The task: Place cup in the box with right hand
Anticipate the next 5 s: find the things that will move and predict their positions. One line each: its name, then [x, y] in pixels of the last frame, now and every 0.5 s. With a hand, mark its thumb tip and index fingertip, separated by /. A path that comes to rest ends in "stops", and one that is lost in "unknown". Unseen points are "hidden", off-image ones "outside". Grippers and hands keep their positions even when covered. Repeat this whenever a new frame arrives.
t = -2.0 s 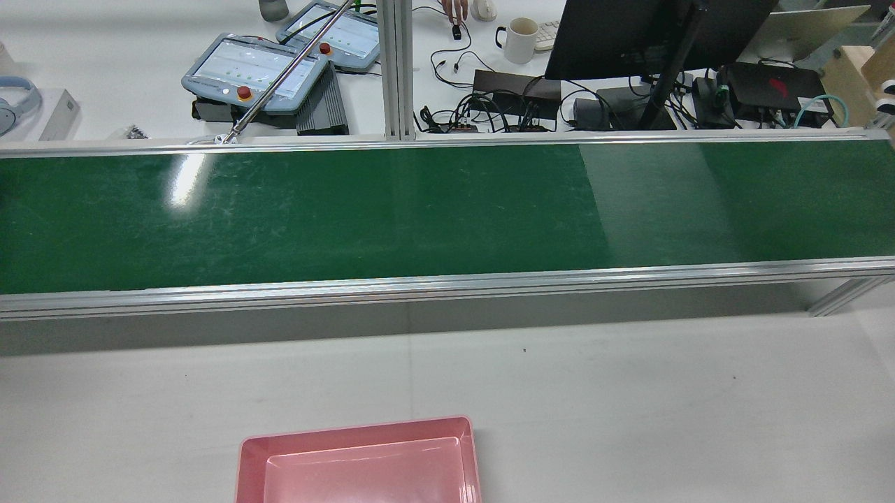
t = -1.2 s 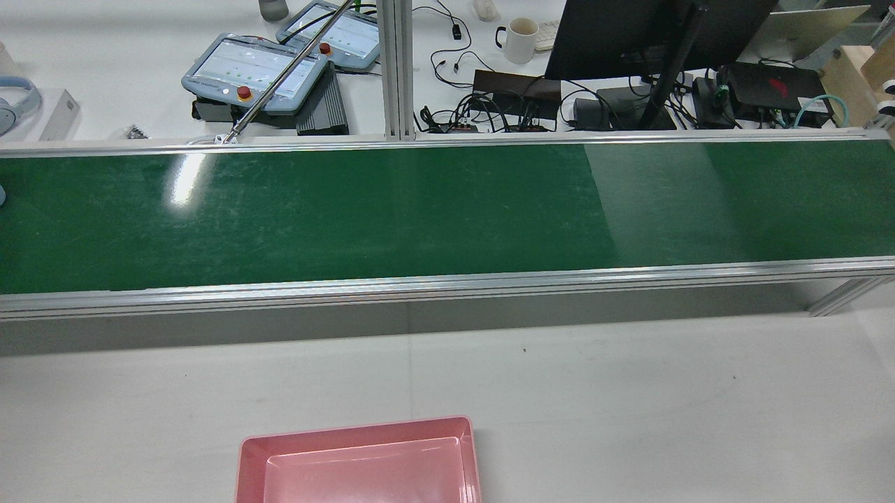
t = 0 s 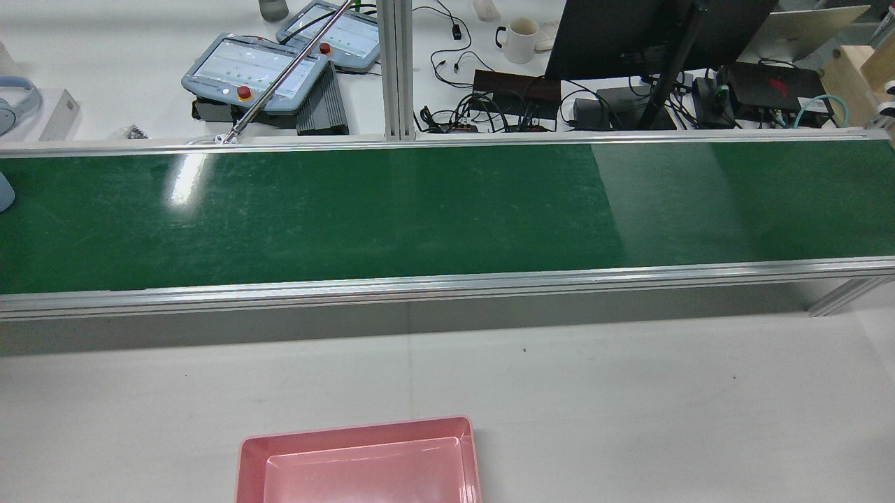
blue plastic cup: [4, 191] [6, 190] [7, 189] [8, 187] [10, 184] [11, 183] [12, 181] [14, 179] [15, 178] stops

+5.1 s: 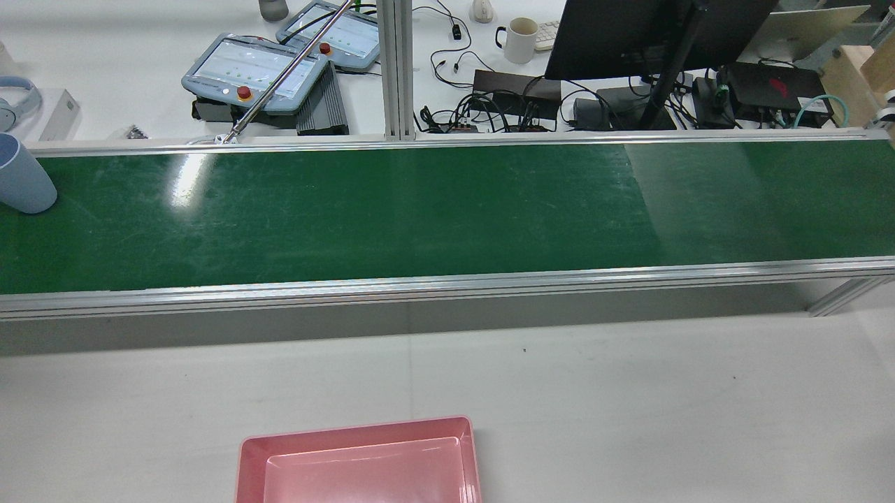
blue plastic cup: [20, 175] [21, 174] [24, 173] [26, 173] [29, 172] [32, 172] [35, 172] [38, 172] [41, 172] [45, 171] [49, 170]

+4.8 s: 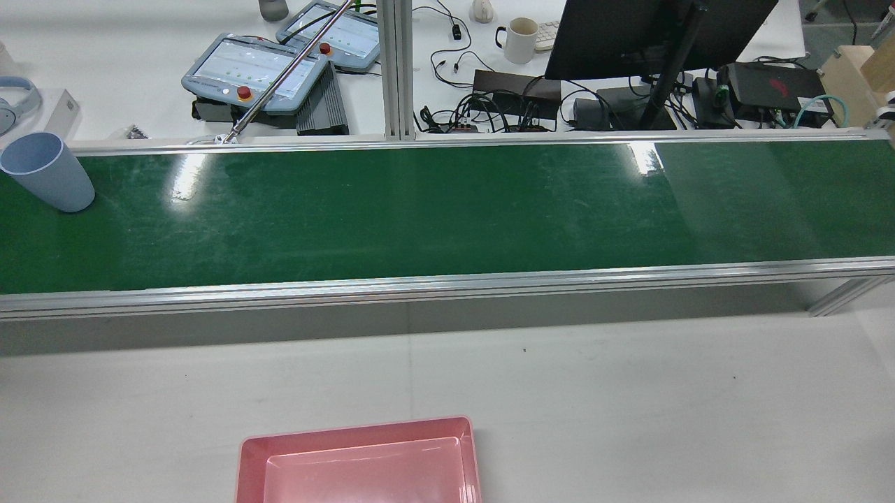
blue plastic cup: [48, 170] [51, 170] [55, 170] [59, 170] [63, 170] [67, 170] [72, 170] [76, 170] [80, 170] [84, 169] [89, 169]

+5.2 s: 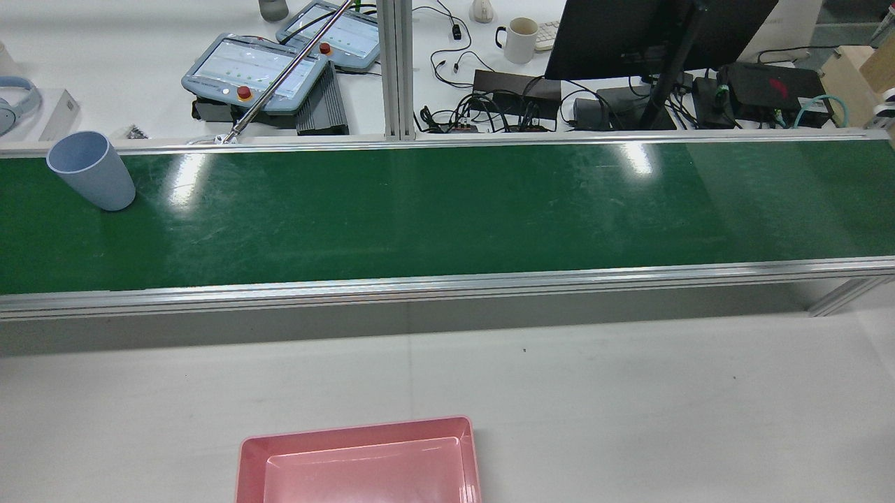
blue plastic cup: [91, 169] [95, 169] [98, 169] [103, 169] [108, 169] [112, 169] [117, 169] [120, 169] [124, 169] [129, 168] [133, 168]

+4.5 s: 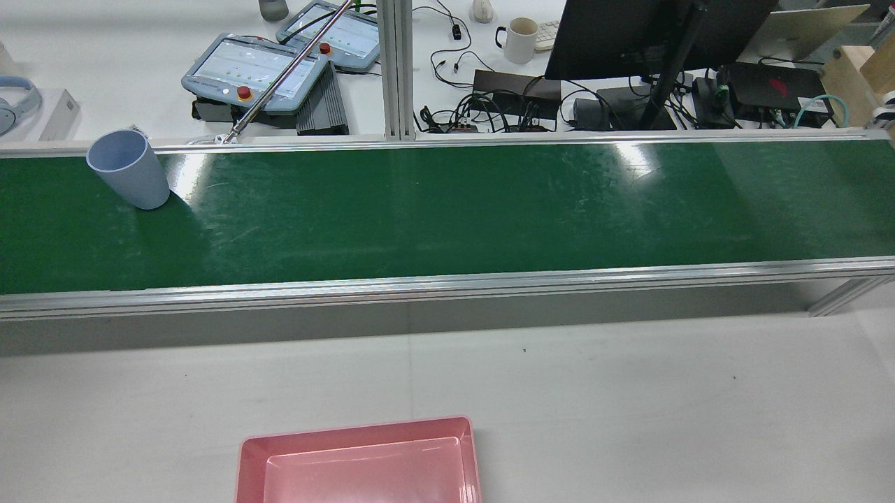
blue plastic cup: [129, 168] [132, 168] [136, 168] [141, 168] [145, 168] [150, 168] [154, 168] [158, 168] [163, 168] [167, 168] [172, 168]
right robot hand: [867, 127]/[874, 113] [867, 127]/[874, 113] [867, 127]/[874, 113] [867, 127]/[874, 113] [867, 127]/[874, 113] [867, 127]/[874, 114] [867, 127]/[872, 108] [868, 128]/[866, 99] stops

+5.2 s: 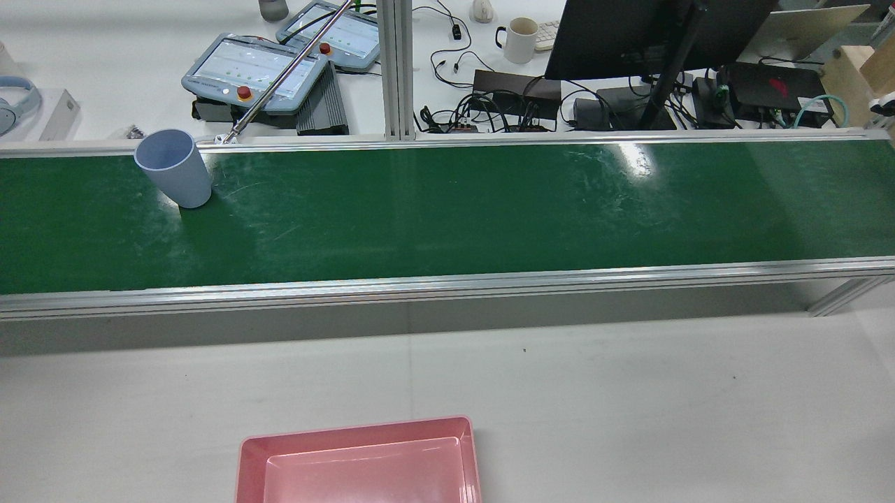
blue plastic cup: [173, 168] [178, 167] [182, 166] [186, 166] [191, 166] [195, 166] [199, 166] [204, 166] [208, 166] [213, 166] [217, 166]

